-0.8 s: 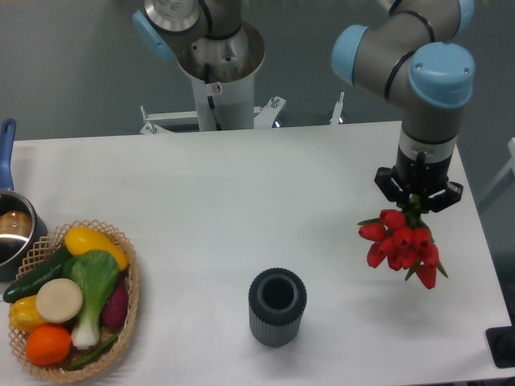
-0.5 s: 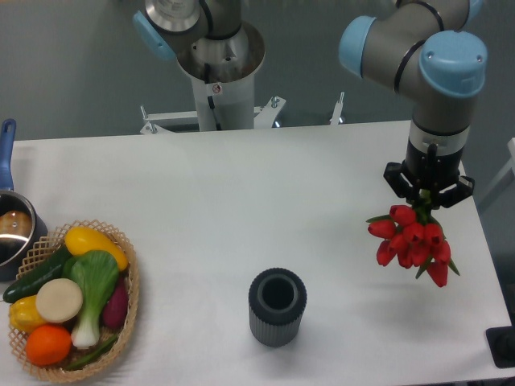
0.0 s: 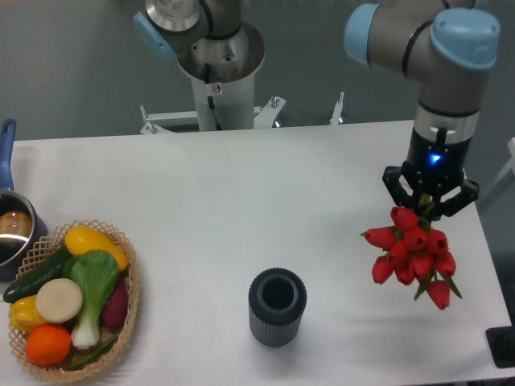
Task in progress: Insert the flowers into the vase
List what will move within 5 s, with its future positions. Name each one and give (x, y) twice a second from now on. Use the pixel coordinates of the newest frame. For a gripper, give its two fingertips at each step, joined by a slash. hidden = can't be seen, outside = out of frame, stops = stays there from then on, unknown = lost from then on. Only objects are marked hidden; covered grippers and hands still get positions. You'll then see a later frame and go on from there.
red tulip bouquet: (414, 252) (401, 260) (379, 247) (360, 240) (318, 257) (289, 275) (279, 286) (270, 289) (271, 288) (284, 282) (280, 276)
gripper: (415, 226)/(415, 226) (398, 248)/(398, 248) (371, 248)/(371, 248) (349, 242)/(349, 242) (310, 260)/(310, 260) (283, 277)/(282, 276) (283, 289)/(281, 288) (273, 289)/(269, 286) (266, 291)/(256, 281) (306, 291)/(275, 263) (334, 282)/(290, 249)

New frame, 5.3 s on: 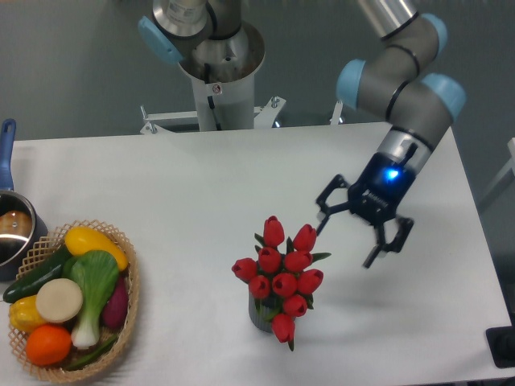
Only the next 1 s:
yellow banana: hidden (277, 383) (290, 355)
gripper: (363, 267)/(317, 237) (450, 226)/(398, 209) (501, 196)/(448, 193)

